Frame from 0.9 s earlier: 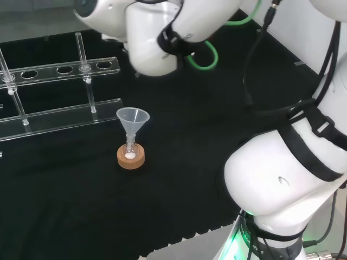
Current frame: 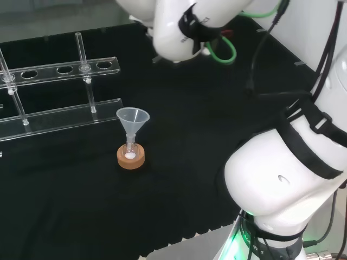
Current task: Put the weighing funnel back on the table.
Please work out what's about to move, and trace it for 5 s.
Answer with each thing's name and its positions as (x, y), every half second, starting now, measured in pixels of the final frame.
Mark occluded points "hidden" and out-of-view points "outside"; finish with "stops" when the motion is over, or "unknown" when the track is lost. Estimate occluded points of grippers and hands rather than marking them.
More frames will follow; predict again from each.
small glass weighing funnel: (167, 56) (159, 57) (158, 59) (161, 62) (167, 64) (175, 66) (182, 69) (186, 78) (188, 87) (187, 98) (187, 101)
robot's hand: (170, 50) (154, 51) (161, 52) (163, 56) (168, 59) (177, 61) (184, 67) (188, 78) (190, 87) (189, 98) (190, 104)

